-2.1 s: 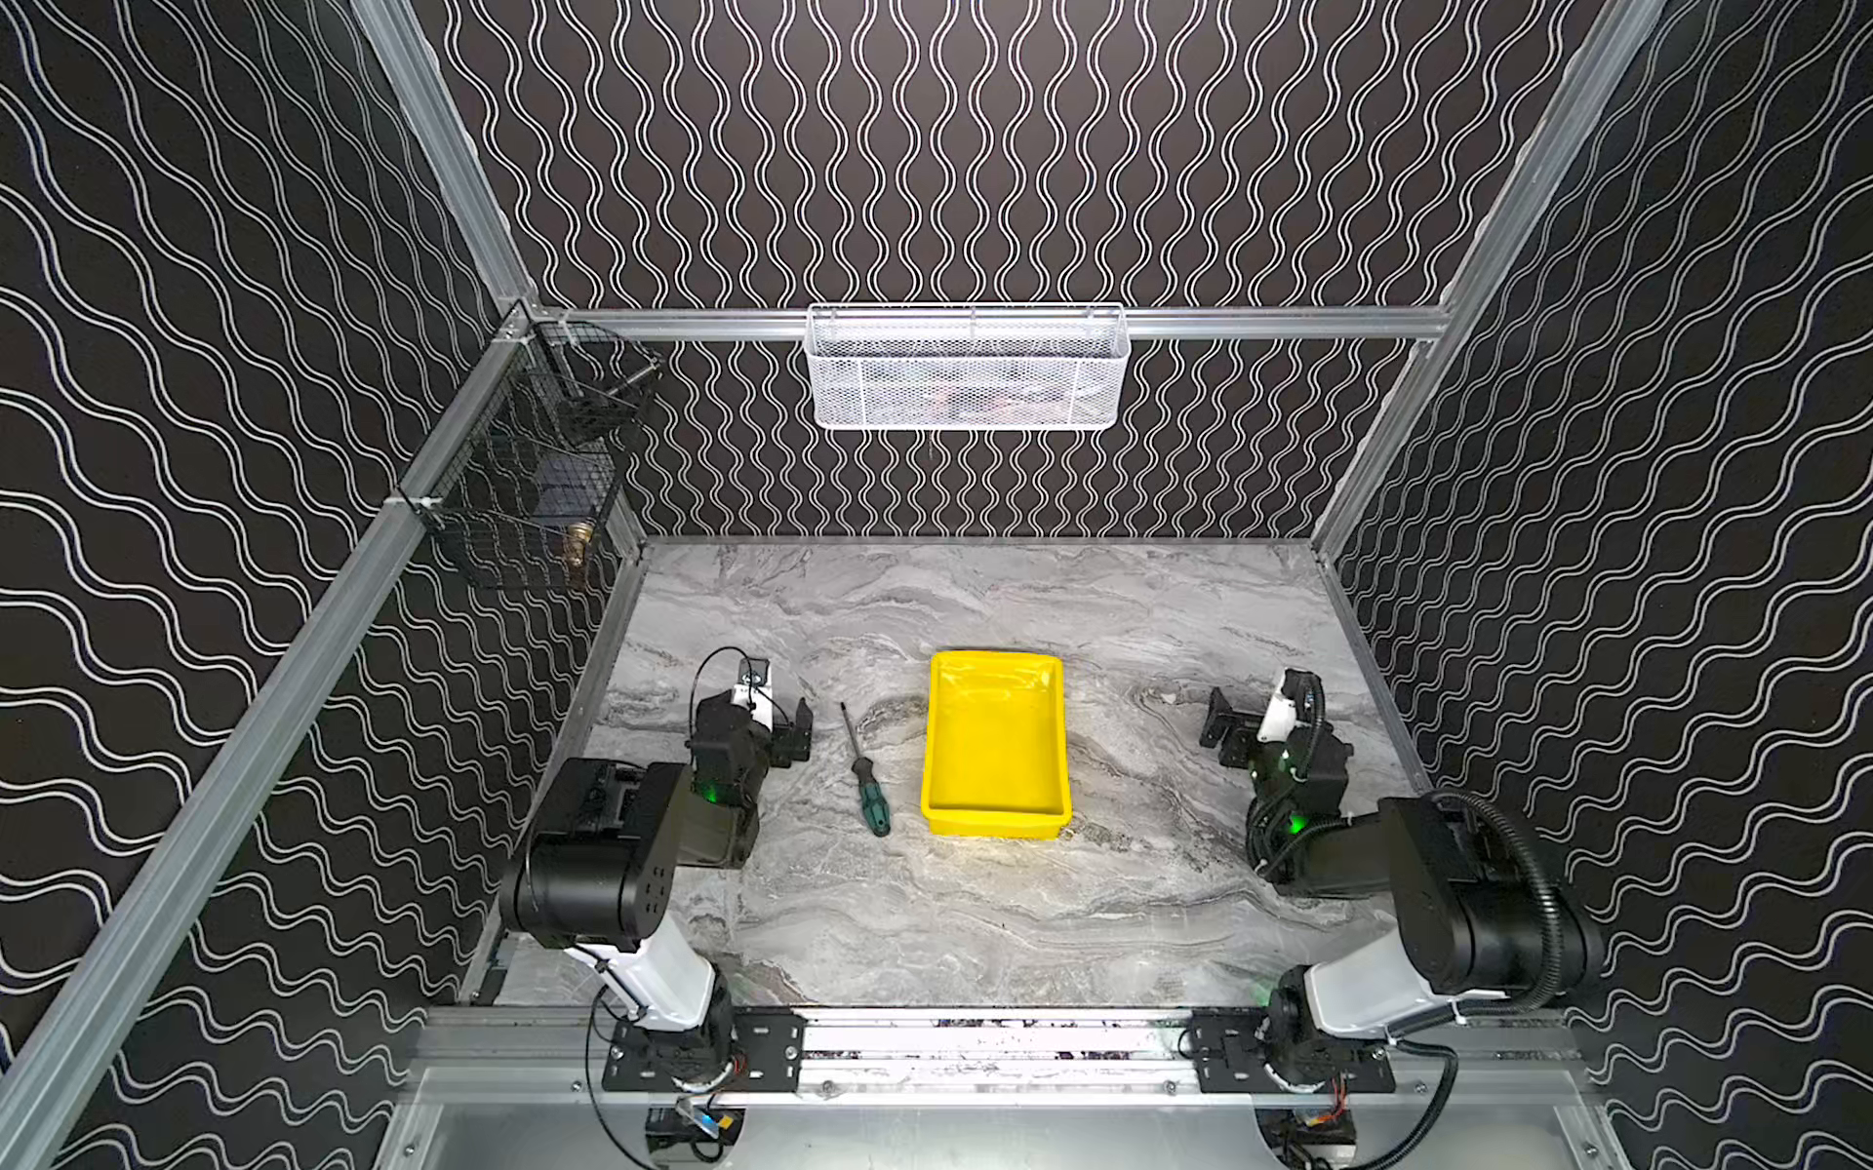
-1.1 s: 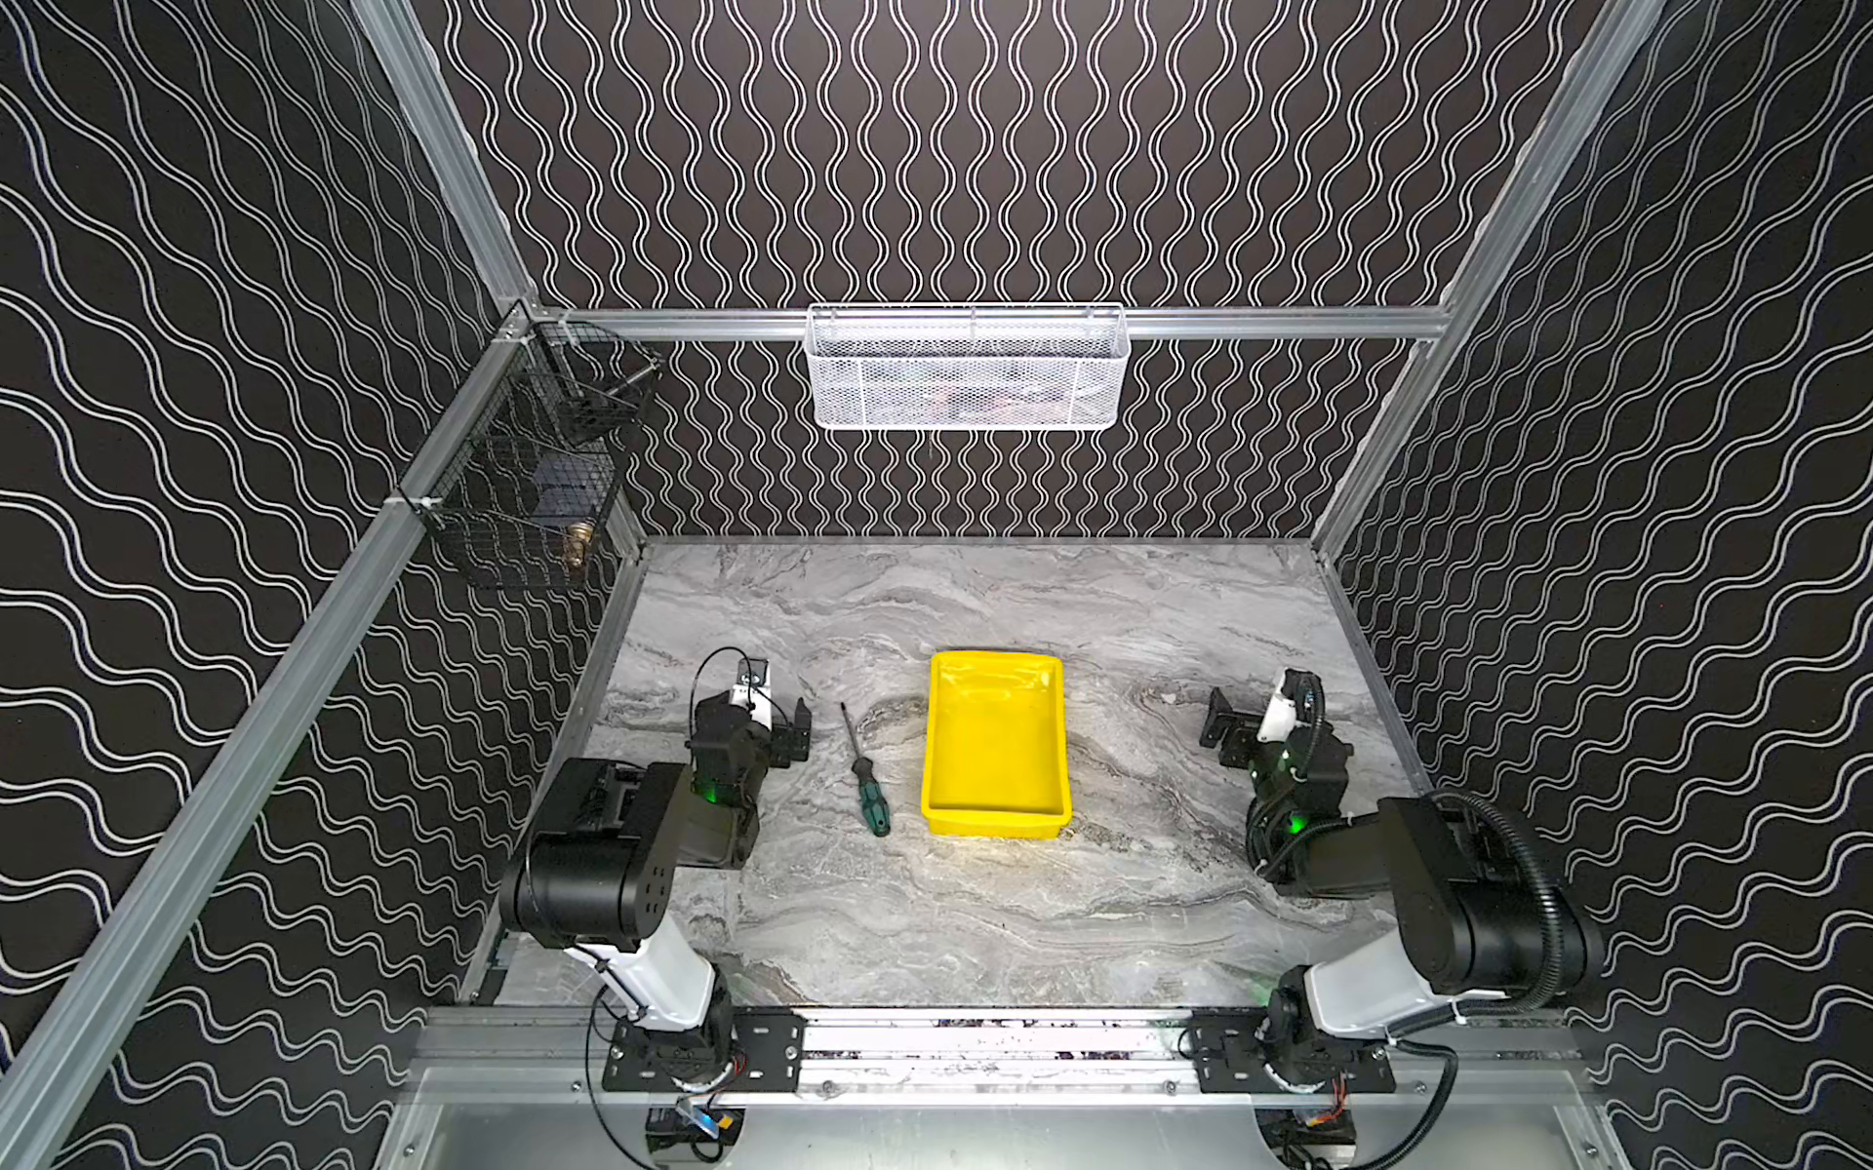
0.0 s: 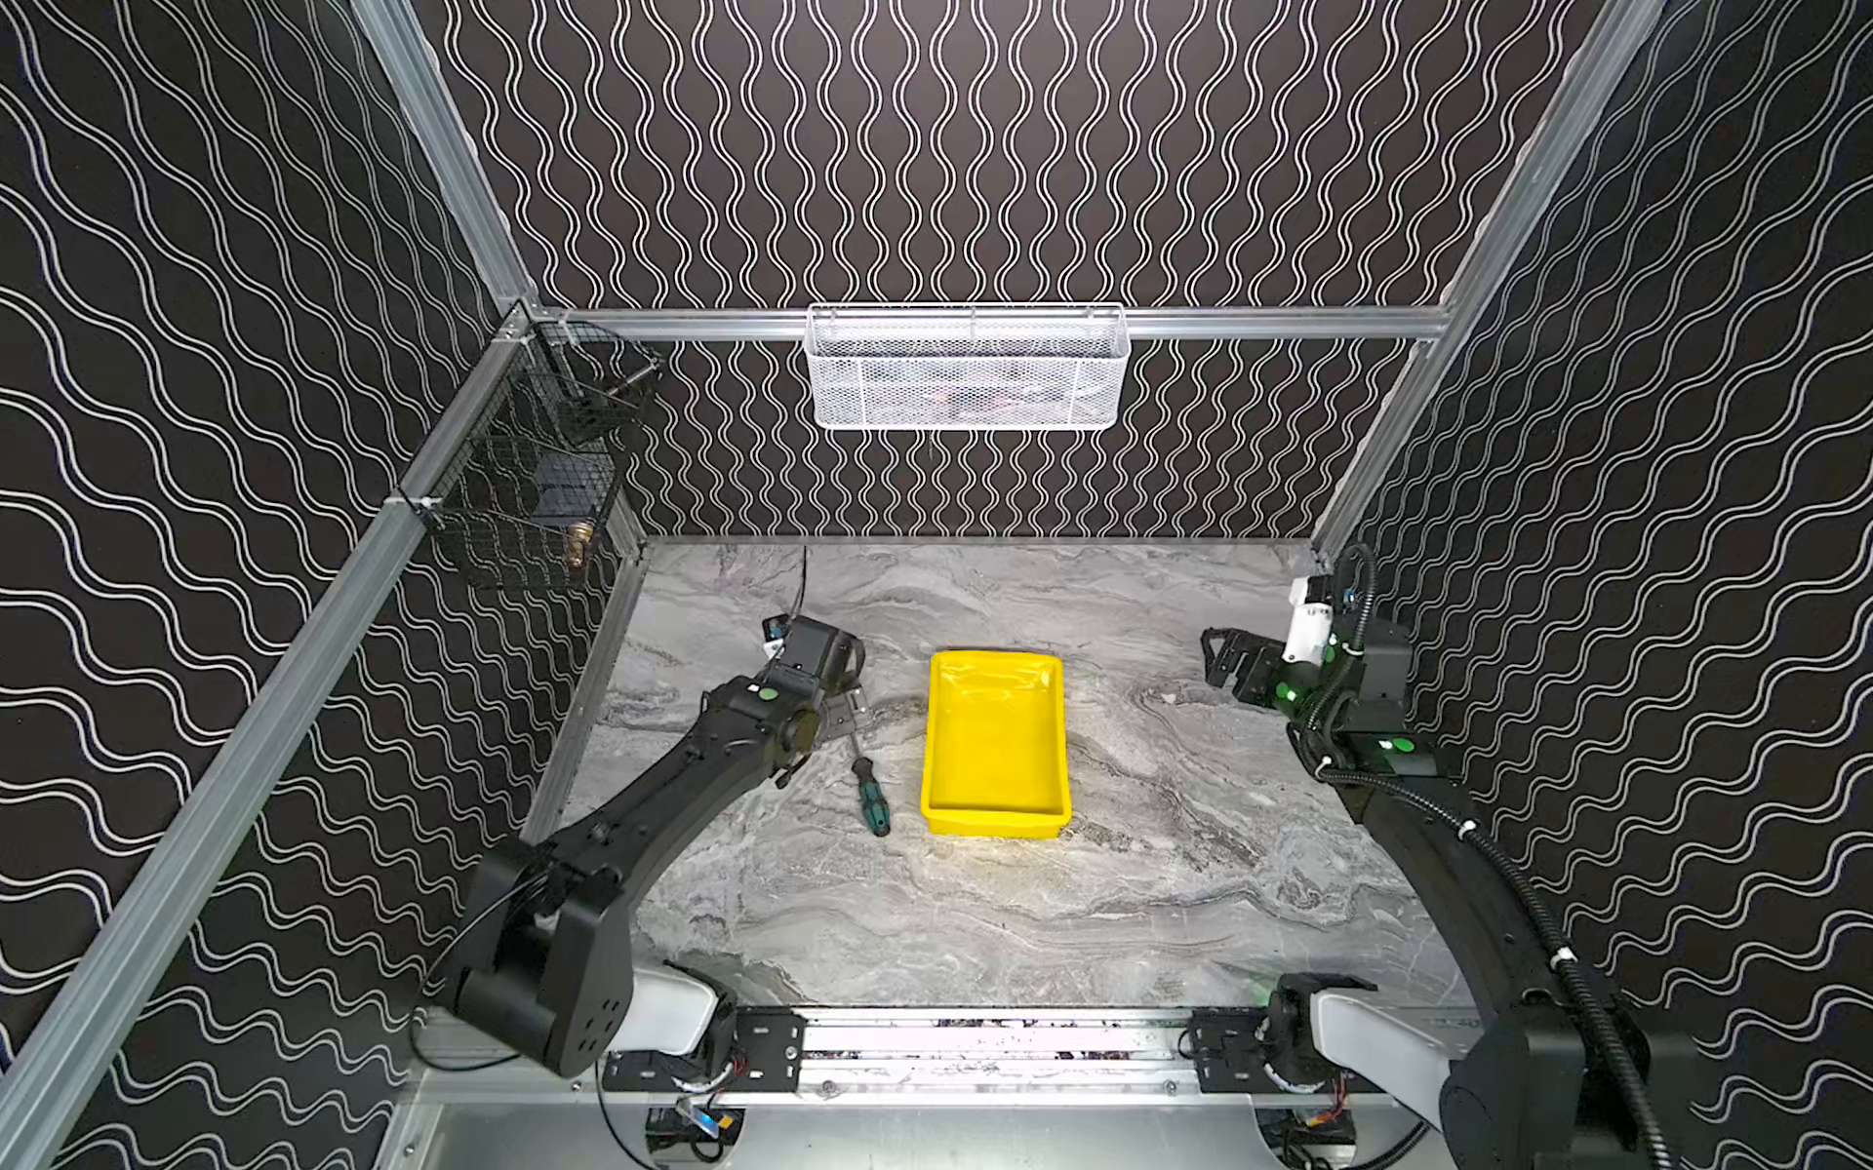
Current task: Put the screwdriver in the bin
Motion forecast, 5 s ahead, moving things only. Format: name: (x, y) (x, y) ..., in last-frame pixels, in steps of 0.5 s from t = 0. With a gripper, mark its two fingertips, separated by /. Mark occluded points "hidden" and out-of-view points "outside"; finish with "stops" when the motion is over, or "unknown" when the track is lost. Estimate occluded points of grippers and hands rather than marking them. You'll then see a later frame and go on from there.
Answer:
green-handled screwdriver: (863, 772) (863, 772) (863, 772) (863, 772) (863, 772) (862, 773) (861, 775) (860, 769) (860, 747) (917, 715) (984, 720)
robot's left gripper: (777, 724)/(848, 702) (805, 756)/(865, 738) (824, 758)/(880, 742) (832, 786)/(887, 775) (837, 798)/(885, 789) (843, 793)/(880, 786) (855, 788)/(875, 784) (856, 781)/(875, 777) (857, 754)/(877, 750) (907, 702)/(928, 700) (984, 718)/(1004, 721)
robot's right gripper: (1207, 630)/(1275, 641) (1186, 668)/(1249, 679) (1179, 675)/(1240, 685) (1178, 673)/(1239, 682) (1176, 675)/(1237, 683) (1168, 679)/(1226, 686) (1165, 681)/(1222, 686) (1165, 677)/(1222, 681) (1162, 668)/(1217, 670) stops

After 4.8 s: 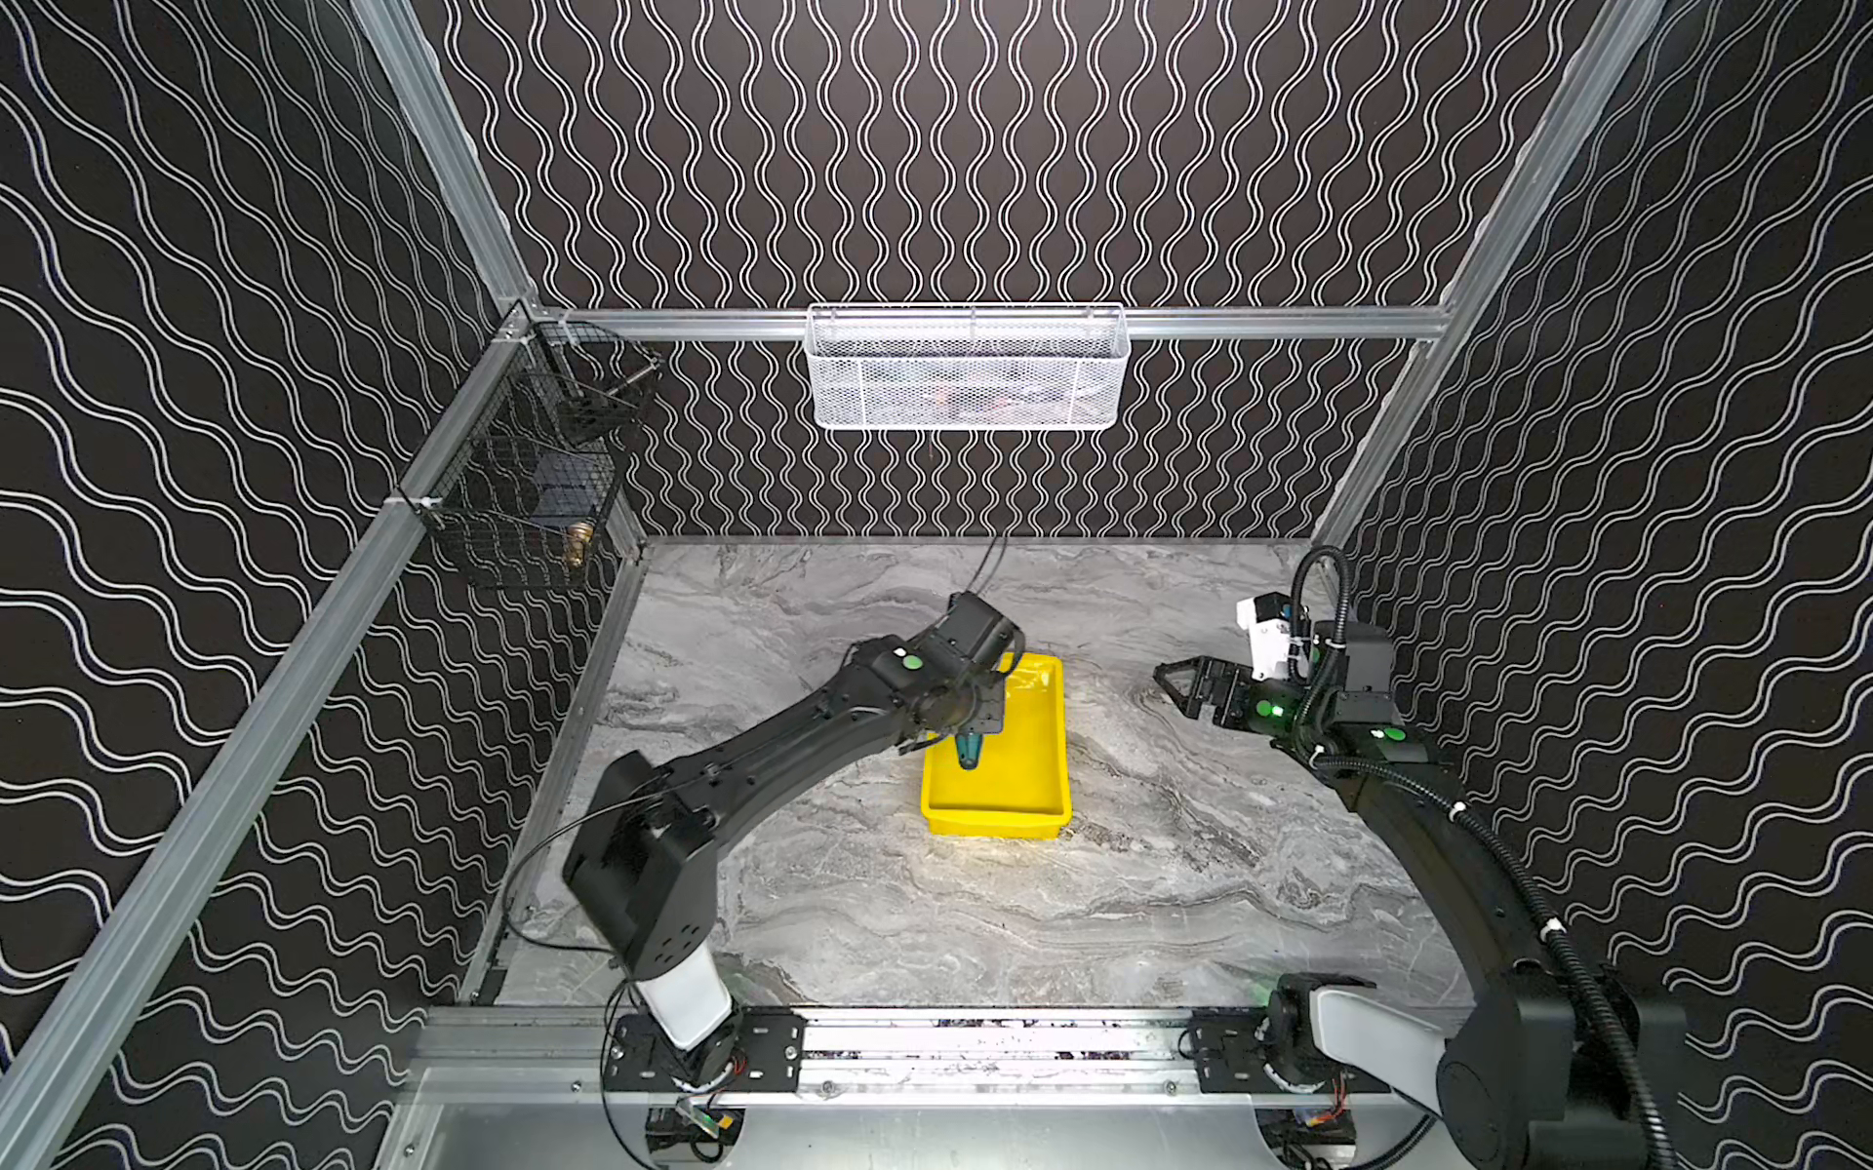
green-handled screwdriver: (972, 705) (998, 738) stops
robot's left gripper: (964, 703)/(984, 704) (992, 745)/(1011, 749) (988, 763)/(1007, 768) (984, 762)/(1013, 769) (993, 719)/(1042, 731) (962, 654)/(1035, 673) (921, 632)/(996, 654) (915, 617)/(989, 644) (851, 610)/(930, 635) (743, 647)/(827, 648) (715, 665)/(793, 670)
robot's right gripper: (1157, 668)/(1208, 670) (1151, 677)/(1201, 681) (1146, 678)/(1195, 682) (1147, 677)/(1197, 680) (1152, 670)/(1204, 672) (1169, 649)/(1224, 650) (1201, 623)/(1266, 626) (1229, 622)/(1303, 632) (1230, 630)/(1303, 637) (1226, 618)/(1300, 623) (1225, 640)/(1303, 640)

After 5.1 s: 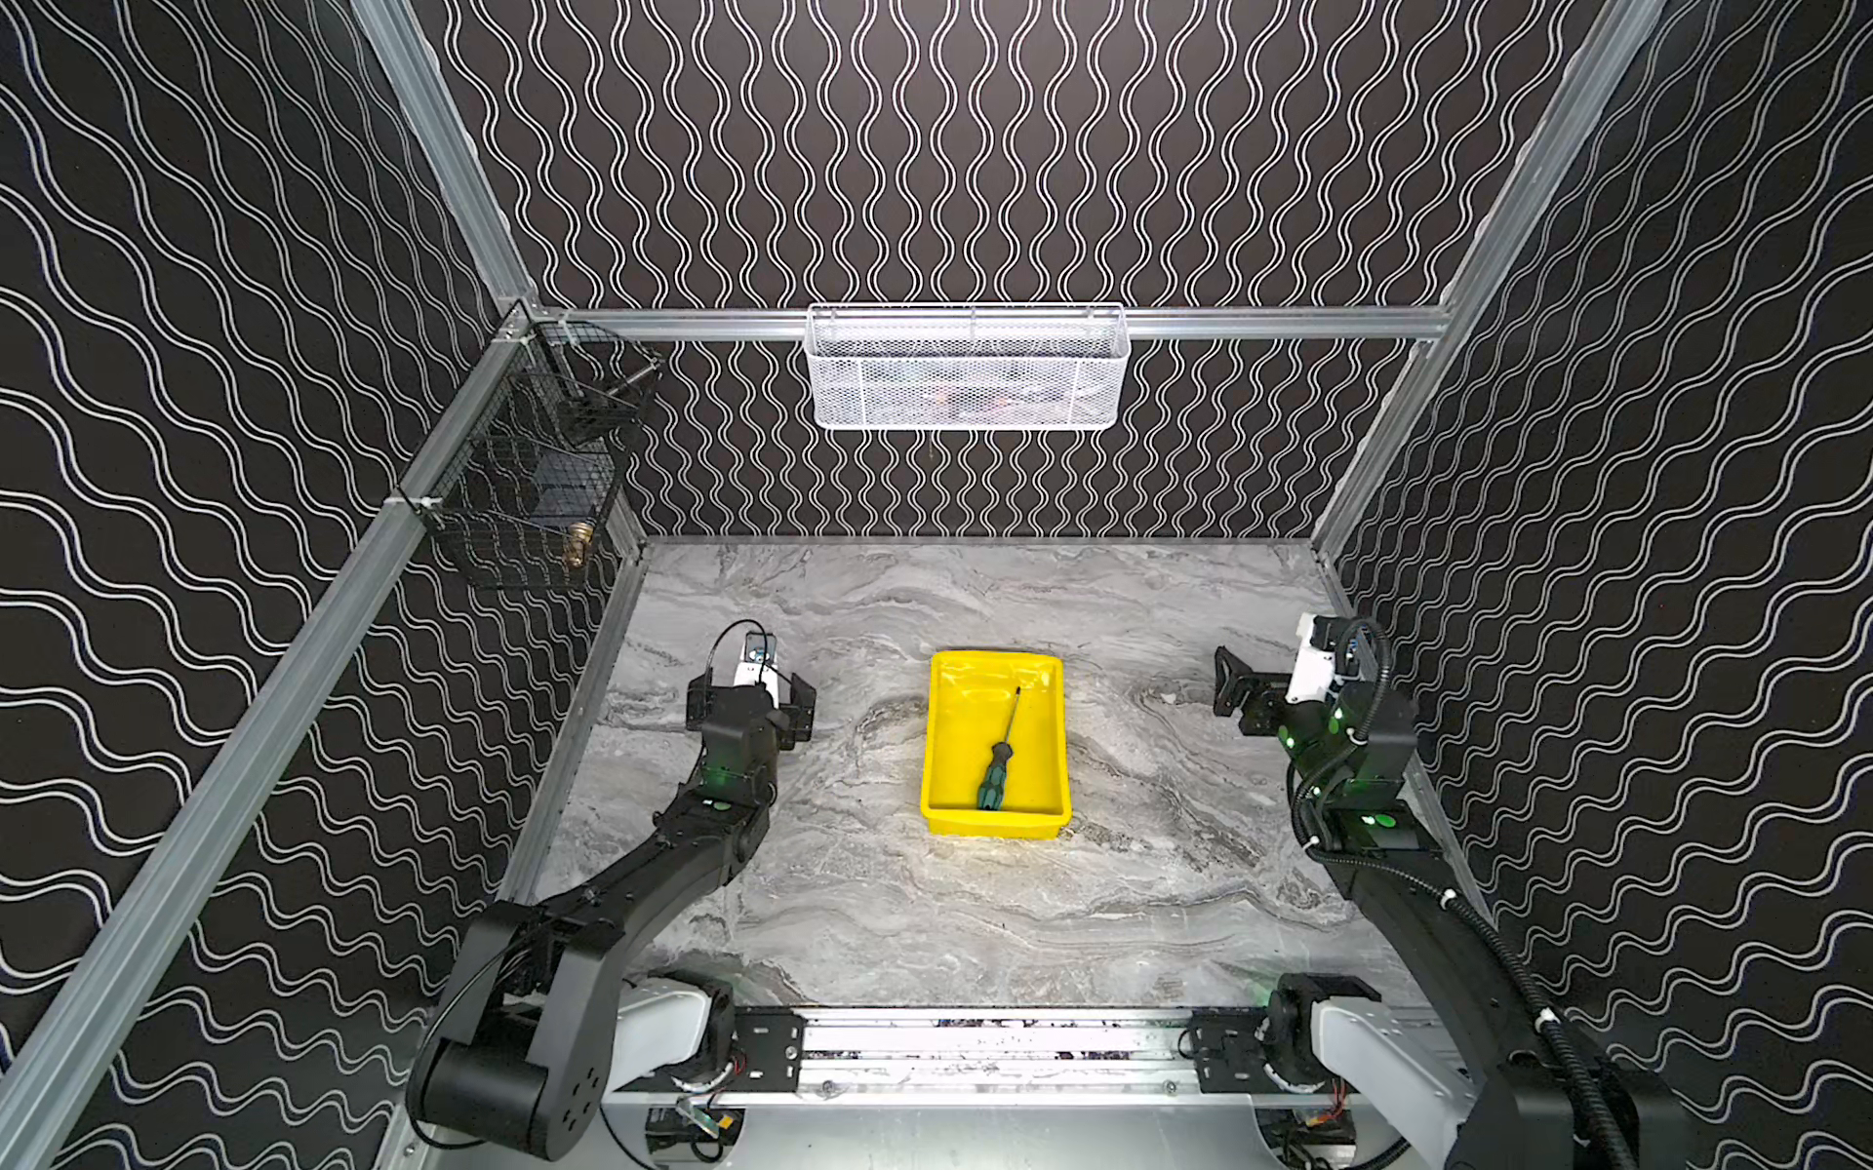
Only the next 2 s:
robot's left gripper: (714, 672)/(791, 678) (721, 697)/(795, 705) (721, 710)/(791, 715) (730, 696)/(799, 702) (730, 696)/(799, 703)
robot's right gripper: (1223, 647)/(1301, 646) (1217, 670)/(1293, 670) (1223, 678)/(1299, 680) (1213, 701)/(1286, 706) (1220, 681)/(1293, 689)

